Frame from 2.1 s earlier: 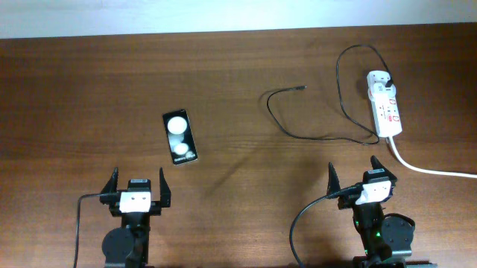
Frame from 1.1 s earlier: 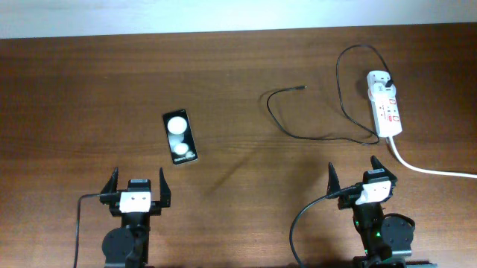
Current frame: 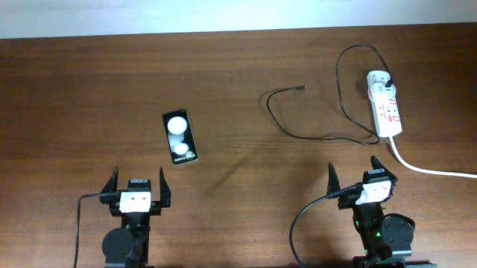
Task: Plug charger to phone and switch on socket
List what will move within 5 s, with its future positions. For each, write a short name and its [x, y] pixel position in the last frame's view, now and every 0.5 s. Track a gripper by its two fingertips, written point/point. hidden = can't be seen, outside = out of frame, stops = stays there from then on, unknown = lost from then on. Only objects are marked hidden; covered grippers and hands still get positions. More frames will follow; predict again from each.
black smartphone: [180, 136] [180, 136] [180, 136] [180, 136] [180, 136] [180, 136] [180, 136] [180, 136] [179, 137] [180, 135] [199, 134]
robot's left gripper: [118, 170]/[159, 170] [118, 170]/[160, 170] [118, 169]/[159, 169] [89, 164]/[143, 161] [123, 88]/[169, 97] [160, 126]/[195, 118] [160, 140]/[192, 131] [162, 144]/[194, 135] [166, 145]/[193, 137] [168, 143]/[191, 137] [177, 128]/[201, 119]

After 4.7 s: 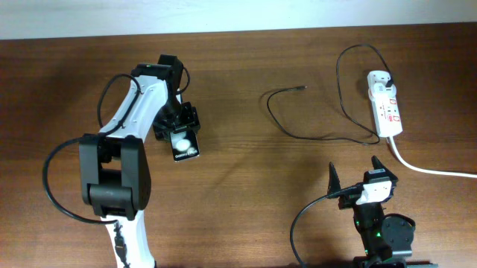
black smartphone: [181, 132] [211, 135] [231, 134] [243, 132] [243, 132] [243, 132] [244, 131] stops
robot's left gripper: [171, 140]/[195, 133] [188, 129]/[211, 119] [230, 146]/[253, 134] [234, 138]/[257, 125] [234, 139]/[256, 126] [234, 140]/[256, 127] [236, 139]/[258, 126] [239, 139]/[261, 125] [239, 137]/[261, 123] [239, 138]/[261, 124] [239, 136]/[262, 120]
robot's right gripper: [332, 164]/[372, 158] [332, 164]/[372, 158] [332, 164]/[372, 158] [294, 201]/[307, 183] [302, 181]/[320, 177] [329, 203]/[363, 216] [337, 166]/[365, 186] [259, 157]/[293, 170] [225, 144]/[249, 155] [241, 138]/[258, 147] [248, 146]/[249, 147]

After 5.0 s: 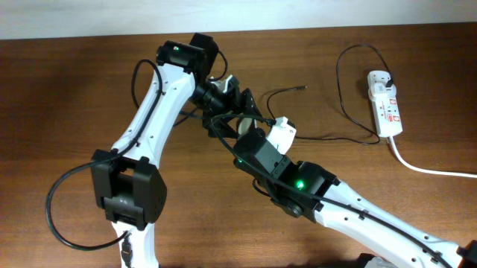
black smartphone: [247, 129] [251, 141] [247, 156] [228, 167] [215, 170] [211, 164] [207, 165] [209, 173] [228, 173] [233, 171] [233, 170]
robot's left gripper: [239, 136]/[262, 120] [147, 134]/[178, 140] [194, 183]/[204, 166] [194, 175]/[199, 155] [207, 172]/[209, 159] [207, 161]/[207, 153] [205, 156]/[205, 156] [205, 168]/[206, 168] [234, 159]/[234, 158] stops
robot's right gripper: [248, 146]/[249, 147] [297, 166]/[297, 167] [255, 170]/[255, 170] [226, 182]/[226, 183] [223, 179]/[223, 180] [218, 175]/[219, 175] [216, 171]/[217, 175] [286, 182]/[317, 197] [337, 172]/[370, 196] [271, 85]/[304, 96] [263, 103]/[284, 107]

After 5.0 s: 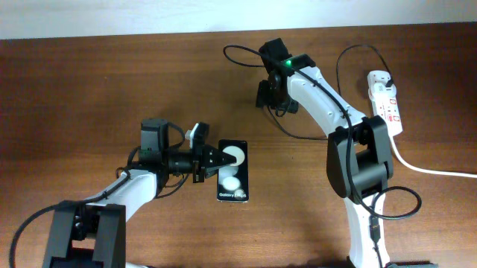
black smartphone: [233, 170] [233, 170] [233, 170] [233, 168] [233, 164] [235, 158] [239, 150] [243, 142] [243, 140] stops
black charger cable: [333, 101] [337, 111] [336, 117] [337, 123] [345, 130] [345, 137] [332, 143] [319, 149] stops
robot's left gripper: [235, 161]/[235, 161] [235, 161]/[235, 161] [235, 160]/[235, 160] [235, 159]/[235, 159] [234, 158]/[234, 158] [234, 128]/[234, 128] [243, 119]/[243, 119] [245, 127]/[245, 127] stops
robot's right gripper: [263, 103]/[284, 107] [282, 134]/[283, 134] [273, 140]/[306, 141] [288, 134]/[291, 136] [294, 123]/[294, 123] [307, 215]/[307, 215] [279, 210]/[279, 210] [248, 216]/[248, 216] [257, 217]/[257, 217] [254, 209]/[254, 209] [252, 209]/[252, 209]

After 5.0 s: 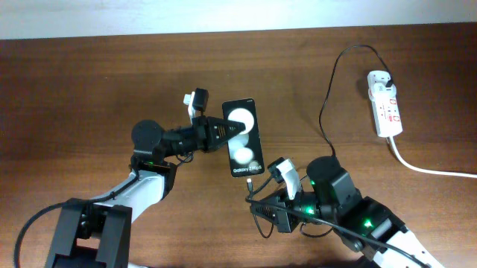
black smartphone: [243, 138] [243, 139] [243, 140] [241, 140] [242, 139] [244, 140] [248, 148] [251, 156] stops
robot's left gripper: [244, 126]/[244, 126] [244, 128]/[244, 128] [245, 129]/[245, 129] [244, 130]/[244, 129] [246, 145]/[246, 145] [251, 125]/[251, 125] [282, 135]/[282, 135] [255, 147]/[258, 146] [245, 150]/[267, 143] [189, 161]/[220, 151] [102, 157]/[152, 158]
robot's right gripper: [252, 209]/[252, 209] [251, 208]/[251, 208] [250, 207]/[251, 207] [246, 205]/[246, 205] [246, 199]/[250, 196] [291, 213]/[306, 203] [332, 228]/[373, 207] [332, 228]/[373, 206] [325, 224]/[365, 205] [321, 224]/[360, 203] [312, 207]/[351, 190]

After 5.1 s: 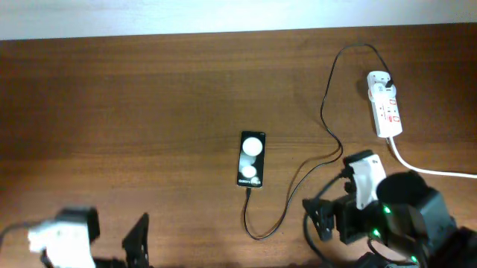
robot's left gripper: [92, 204]/[146, 208] [74, 244]/[129, 237] [69, 245]/[124, 236] [68, 245]/[124, 236] [68, 245]/[124, 236] [68, 245]/[124, 236] [68, 245]/[124, 236] [71, 242]/[126, 233] stops
robot's right gripper: [305, 202]/[345, 186] [319, 183]/[319, 183] [422, 98]/[422, 99] [404, 95]/[404, 95] [395, 100]/[396, 100] [381, 109]/[381, 109] [395, 100]/[395, 100] [390, 103]/[390, 103] [395, 93]/[395, 93] [393, 100]/[393, 100] [418, 99]/[418, 99]

